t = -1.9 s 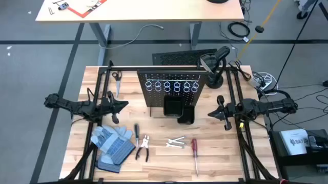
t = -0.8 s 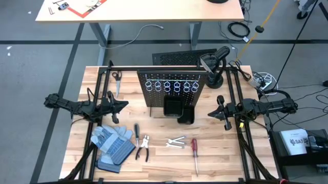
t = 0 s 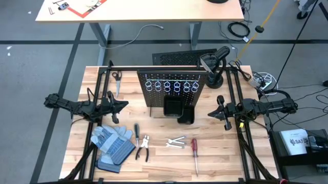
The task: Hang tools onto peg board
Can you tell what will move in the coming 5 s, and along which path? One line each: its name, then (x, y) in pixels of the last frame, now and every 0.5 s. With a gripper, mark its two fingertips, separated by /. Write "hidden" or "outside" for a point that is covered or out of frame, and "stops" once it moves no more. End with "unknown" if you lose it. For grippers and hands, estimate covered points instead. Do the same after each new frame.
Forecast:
red-handled screwdriver: (195, 152) (195, 152) (195, 152) (195, 152) (195, 152) (195, 152) (195, 152) (195, 153) (194, 154) (194, 153) (200, 143)
robot's left gripper: (129, 102)/(129, 103) (128, 102)/(129, 103) (127, 101)/(128, 102) (123, 96)/(123, 97) (129, 102)/(129, 103) (128, 101)/(129, 102) (128, 99)/(128, 99) stops
robot's right gripper: (208, 115)/(208, 115) (208, 115)/(208, 115) (209, 109)/(209, 109) (209, 108)/(209, 108) (201, 124)/(201, 124) (194, 141)/(194, 141) (198, 146)/(198, 142) (195, 143)/(198, 139) (189, 147)/(191, 142) (188, 149)/(191, 143) (193, 145)/(195, 139)

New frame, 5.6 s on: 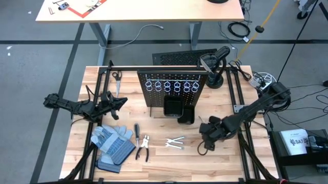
red-handled screwdriver: (207, 130) (208, 131) (209, 131) (211, 131) hidden hidden hidden (212, 121) (204, 131) (191, 131) (177, 131)
robot's left gripper: (128, 99)/(128, 99) (128, 99)/(128, 99) (128, 99)/(128, 99) (128, 99)/(128, 99) (128, 99)/(128, 99) (127, 99)/(128, 99) (127, 99)/(127, 100) (127, 99)/(127, 100) (125, 99)/(125, 100) (124, 101)/(123, 105) (133, 103)/(132, 114)
robot's right gripper: (204, 139)/(206, 132) (212, 135)/(214, 128) (216, 136)/(219, 130) (216, 138)/(217, 134) (218, 134)/(220, 131) (222, 127)/(224, 123) (219, 121)/(221, 117) (219, 123)/(221, 119) (208, 134)/(208, 129) (199, 140)/(199, 135) (181, 135)/(180, 130)

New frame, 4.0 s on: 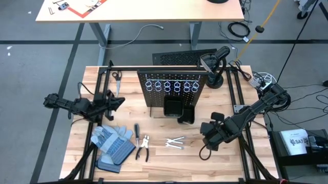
red-handled screwdriver: (204, 131) (191, 131) (177, 131) (168, 124) (165, 119) (165, 118) (166, 116) (171, 124) (174, 127) (176, 133) (177, 135)
robot's left gripper: (125, 99)/(125, 100) (124, 101)/(123, 105) (133, 103)/(132, 114) (143, 109)/(144, 122) (154, 112)/(155, 125) (151, 109)/(153, 116) (158, 116)/(157, 119) (160, 119)/(159, 122) (166, 124)/(164, 128) (167, 121)/(164, 123) (165, 121)/(165, 121)
robot's right gripper: (208, 134)/(208, 129) (199, 140)/(199, 135) (181, 135)/(180, 130) (166, 128)/(165, 123) (162, 121)/(162, 115) (163, 122)/(162, 116) (165, 121)/(165, 116) (172, 131)/(172, 126) (178, 136)/(179, 132) (180, 141)/(180, 137) (180, 141)/(180, 137)

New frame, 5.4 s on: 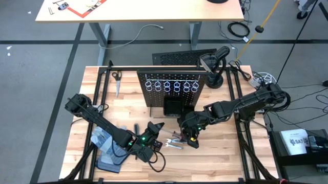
red-handled screwdriver: (177, 135) (179, 135) (180, 136) (180, 135) (179, 130) (176, 122) (176, 117) (177, 112) (179, 111) (188, 97) (210, 79)
robot's left gripper: (165, 121)/(165, 122) (165, 123)/(165, 123) (168, 129)/(168, 129) (167, 129)/(167, 129) (162, 123)/(162, 123) (160, 117)/(160, 118) (163, 113)/(163, 113) (165, 109)/(165, 109) (165, 109)/(166, 109) (157, 101)/(160, 106) (149, 100)/(153, 104)
robot's right gripper: (180, 142)/(180, 137) (177, 144)/(175, 135) (184, 148)/(182, 140) (189, 151)/(187, 142) (186, 142)/(183, 131) (183, 133)/(181, 122) (184, 126)/(184, 112) (178, 118)/(179, 105) (179, 114)/(179, 107) (193, 96)/(194, 89) (213, 73)/(216, 68)

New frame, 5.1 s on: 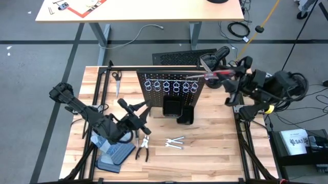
red-handled screwdriver: (214, 75) (224, 73) (224, 77) (221, 79) (216, 82) (212, 83) (208, 85) (207, 85) (210, 83) stops
robot's left gripper: (149, 100)/(152, 105) (149, 102)/(151, 104) (150, 102)/(151, 104) (150, 102)/(151, 104) (150, 102)/(151, 104) (152, 104)/(153, 107) (152, 105)/(153, 107) (152, 105)/(153, 107) (156, 108)/(157, 110) (159, 109)/(160, 111) (167, 115)/(168, 117)
robot's right gripper: (216, 72)/(218, 67) (228, 69)/(229, 64) (225, 73)/(226, 68) (222, 76)/(223, 71) (216, 79)/(217, 74) (212, 79)/(213, 74) (206, 83)/(207, 77) (205, 82)/(206, 77) (207, 79)/(209, 74) stops

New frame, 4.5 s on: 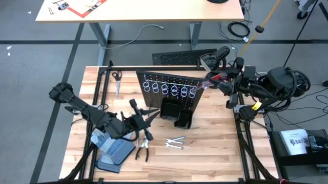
red-handled screwdriver: (211, 82) (211, 82) (210, 83) (209, 84) (208, 85) (206, 85) (207, 84) (205, 85) stops
robot's left gripper: (159, 109)/(160, 111) (167, 115)/(168, 117) (173, 94)/(174, 97) (188, 83)/(190, 90) (198, 80)/(200, 89) (200, 82)/(202, 91) (203, 81)/(205, 90) (204, 80)/(207, 89) stops
robot's right gripper: (209, 78)/(210, 73) (207, 79)/(209, 74) (207, 79)/(208, 74) (207, 80)/(208, 75) (205, 81)/(206, 76) (204, 82)/(205, 77) (203, 81)/(204, 76) (201, 83)/(203, 78) (201, 85)/(202, 78) (201, 85)/(203, 77) (202, 82)/(205, 73)

